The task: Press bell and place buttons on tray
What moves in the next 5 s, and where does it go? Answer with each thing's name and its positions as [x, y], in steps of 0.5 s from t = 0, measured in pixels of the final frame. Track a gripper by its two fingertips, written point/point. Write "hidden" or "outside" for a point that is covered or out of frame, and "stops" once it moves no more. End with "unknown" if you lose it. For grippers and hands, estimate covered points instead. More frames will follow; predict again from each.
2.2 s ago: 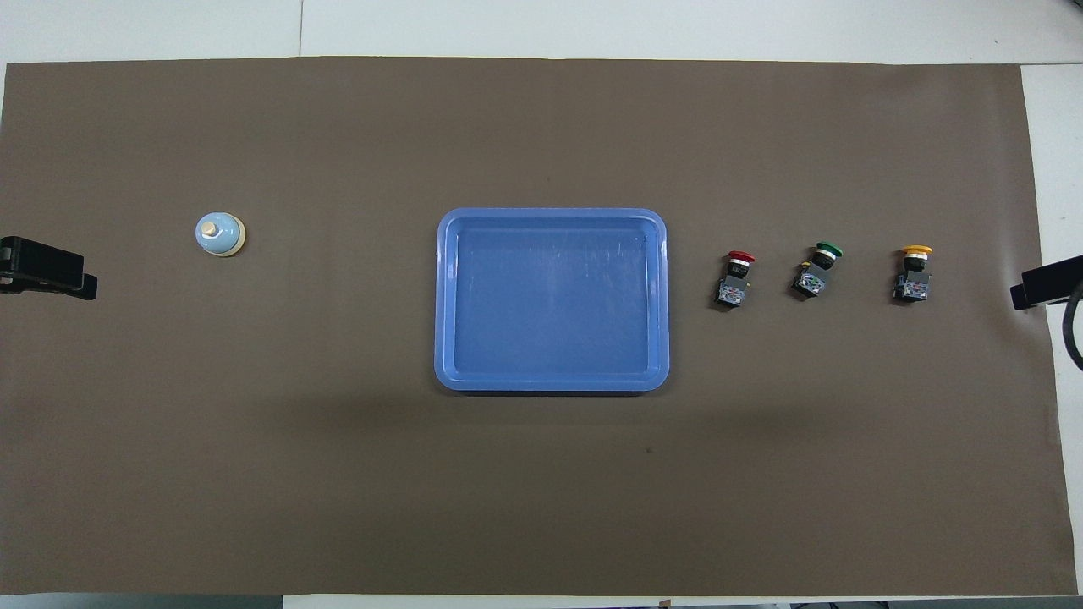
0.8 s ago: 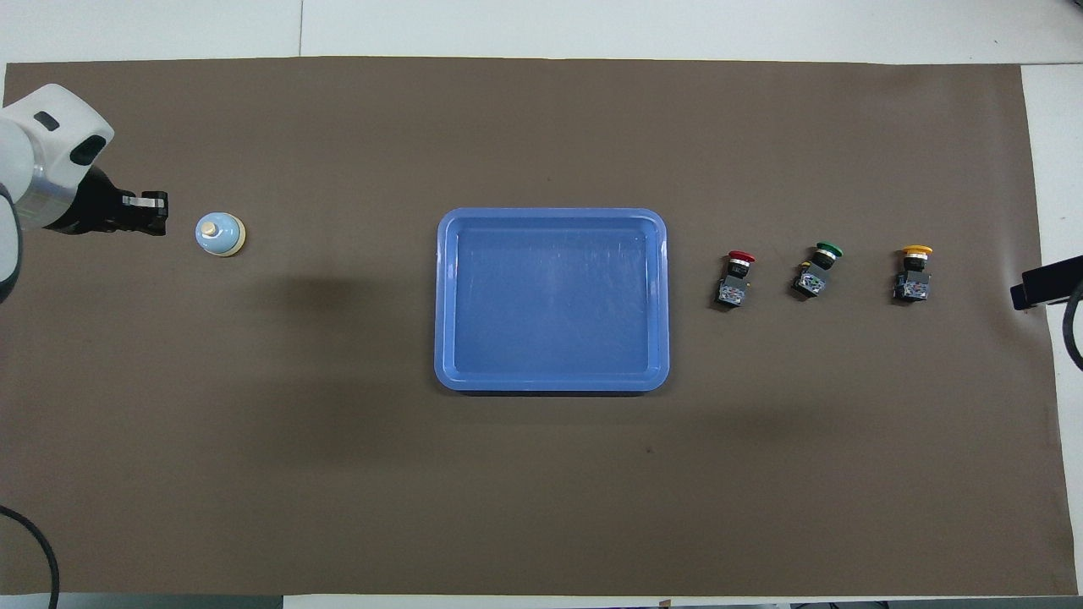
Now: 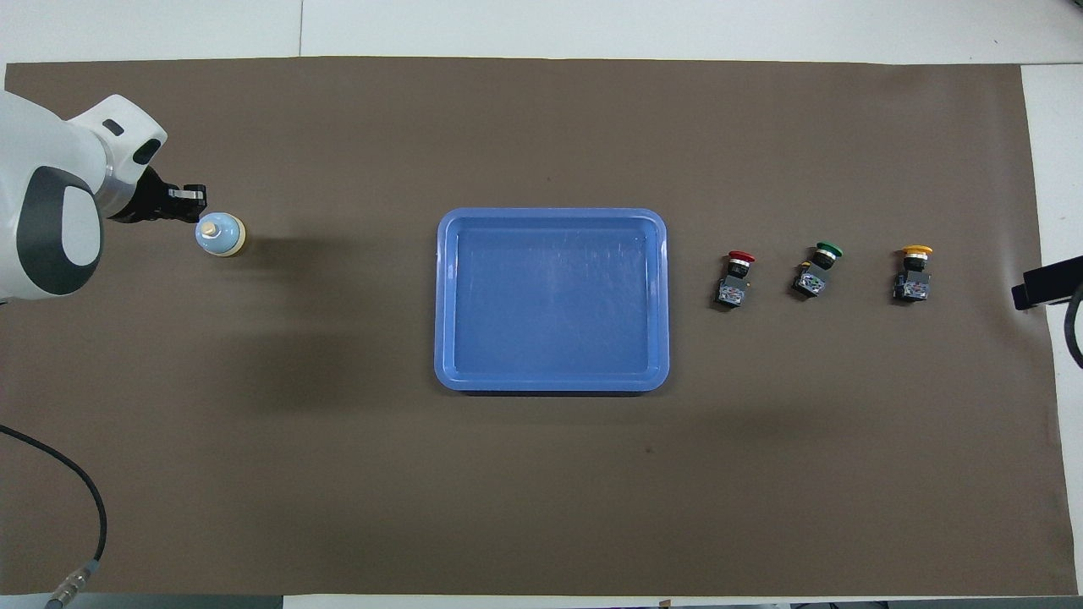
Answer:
robot's left gripper: [191, 214]/[190, 214] [197, 217]/[197, 218] [203, 221]/[202, 221] [132, 235]/[125, 236] [72, 276]/outside [104, 304]/[13, 311] stops
robot's right gripper: outside/[1025, 296] outside/[1024, 297] outside/[1022, 298] outside/[1020, 298] outside/[1012, 298] [1040, 287]/[944, 291] [862, 302]/[784, 293] [786, 278]/[724, 266] [767, 283]/[710, 271] [755, 286]/[701, 274] [753, 283]/[705, 272]

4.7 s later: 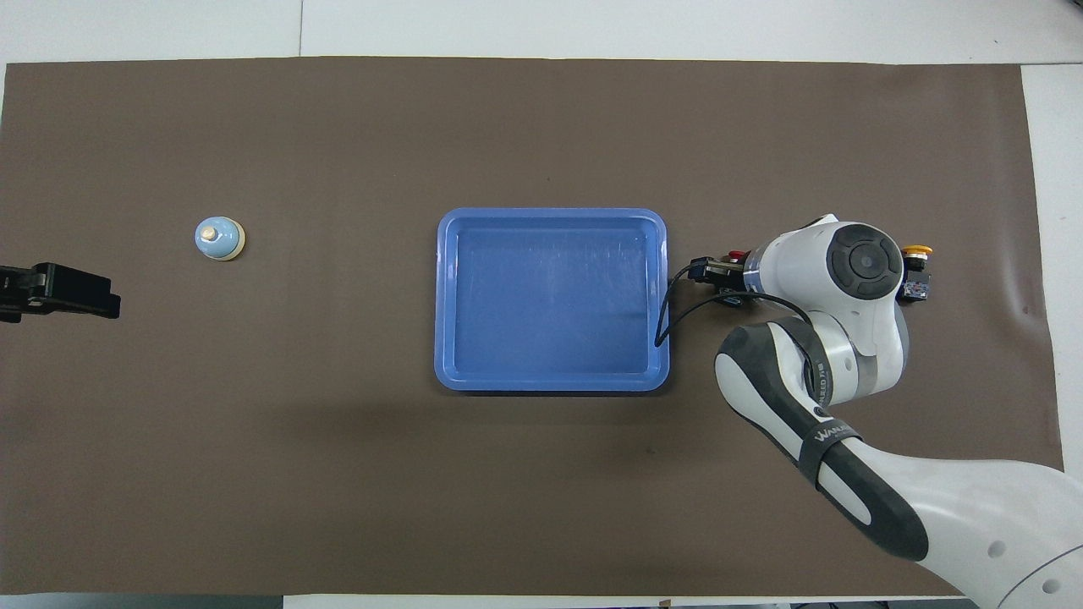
red push button: [734, 279] [731, 279] [728, 275] [734, 244] [652, 265] [623, 279] [608, 287] stops
robot's right gripper: [754, 286]/[702, 274] [746, 282]/[709, 274] [740, 278]/[715, 272] [737, 244]/[709, 238] [656, 271]/[627, 266] [625, 282]/[599, 277] [624, 291]/[596, 285] [654, 287]/[596, 272] [765, 258]/[701, 238] [844, 265]/[781, 244] [861, 290]/[803, 264]

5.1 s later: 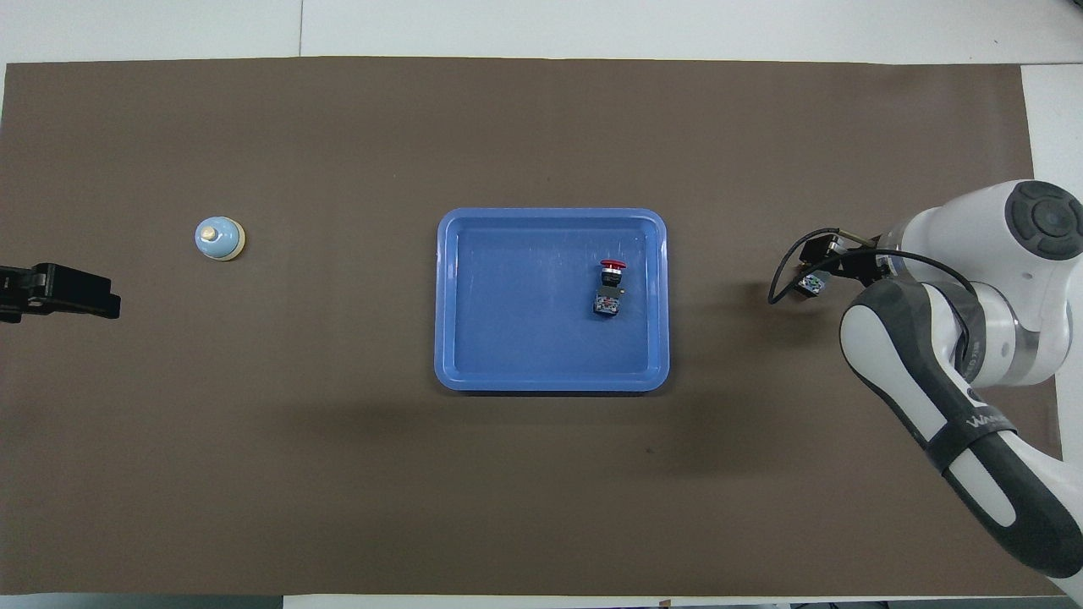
green push button: [817, 271] [817, 271] [817, 271] [817, 271] [784, 263] [712, 246] [604, 276] hidden hidden hidden hidden
robot's right gripper: [866, 291]/[809, 265] [853, 293]/[800, 267] [838, 290]/[788, 267] [822, 282]/[799, 271] [808, 270]/[784, 260] [729, 249]/[702, 240] [594, 294]/[566, 287] [542, 314]/[516, 310] [560, 303]/[535, 299] [568, 313]/[524, 306] [599, 292]/[537, 280]

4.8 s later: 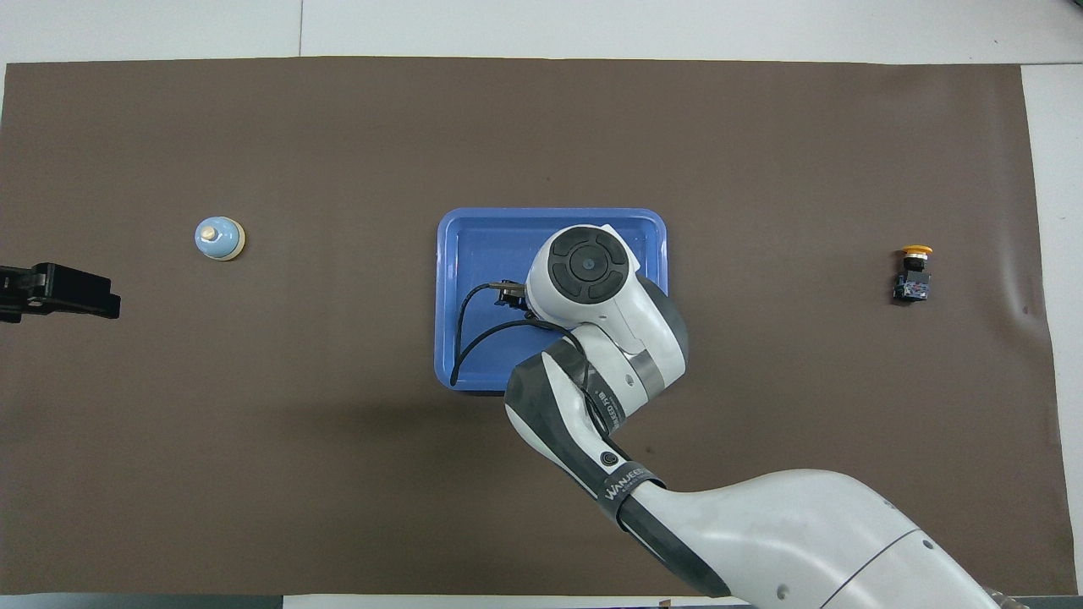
yellow push button: [914, 274] hidden hidden [914, 274] [914, 274] [911, 273] [894, 264] [799, 234] [609, 269] hidden hidden
robot's right gripper: [579, 309]/[520, 301] [683, 266]/[617, 248] [871, 244]/[800, 235] [942, 262]/[878, 253] [945, 272]/[886, 261] [923, 277]/[890, 272] [911, 273]/[885, 269] [788, 234]/[761, 228] [605, 280]/[576, 273] [511, 325]/[484, 320] [504, 323]/[479, 318]

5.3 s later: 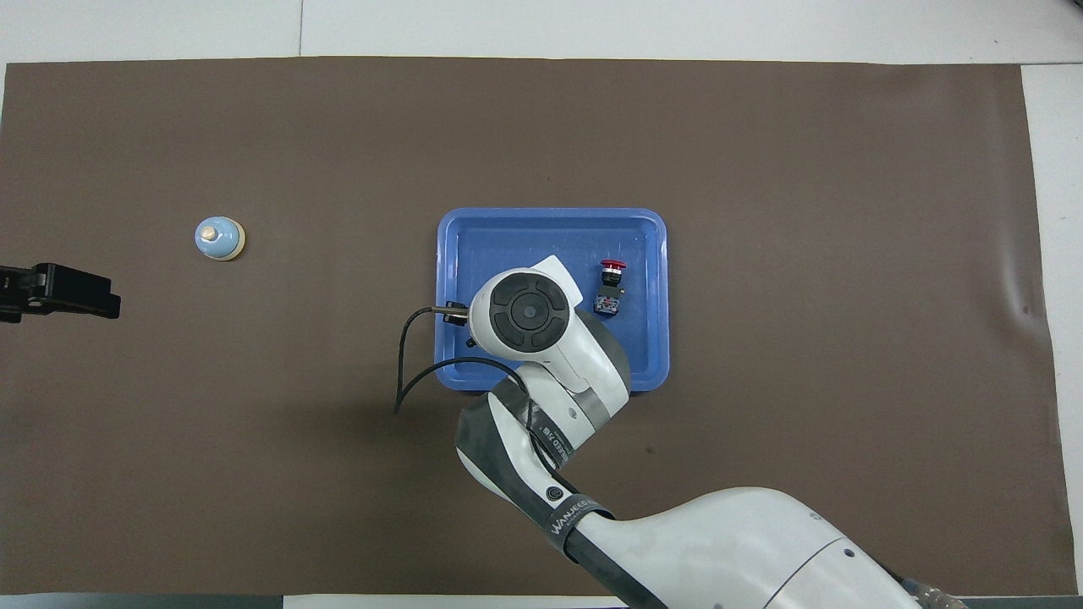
robot's left gripper: [108, 308]/[17, 314] [108, 308]/[17, 314] [108, 308]/[17, 314] [108, 308]/[17, 314] [108, 308]/[17, 314] [108, 308]/[17, 314] [108, 308]/[17, 314] [108, 308]/[17, 314] [122, 285]/[46, 289] [170, 220]/[169, 221] [185, 221]/[184, 221]
robot's right gripper: [507, 324]/[478, 319] [523, 326]/[463, 310] [603, 281]/[539, 257] [810, 240]/[731, 228] [961, 253]/[872, 258] [1055, 294]/[955, 299] [1070, 294]/[970, 296] stops

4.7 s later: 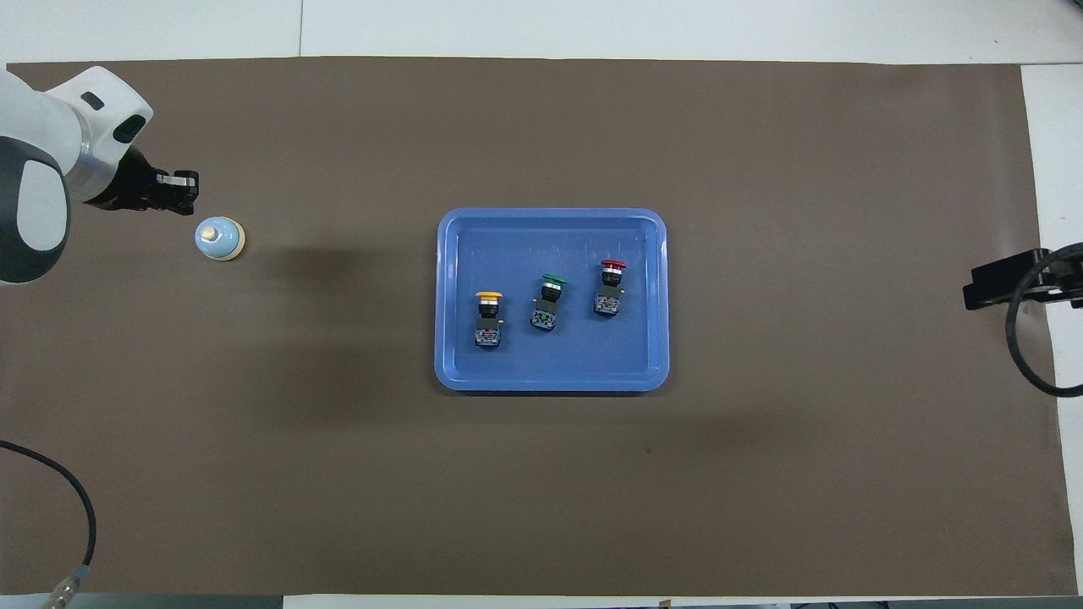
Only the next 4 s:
robot's left gripper: [185, 206]/[184, 206] [189, 231]/[188, 231] [197, 233]/[196, 233] [204, 232]/[203, 232] [200, 233]/[200, 233] [139, 246]/[108, 250] [87, 286]/outside [103, 282]/[12, 288] [116, 282]/[25, 287]

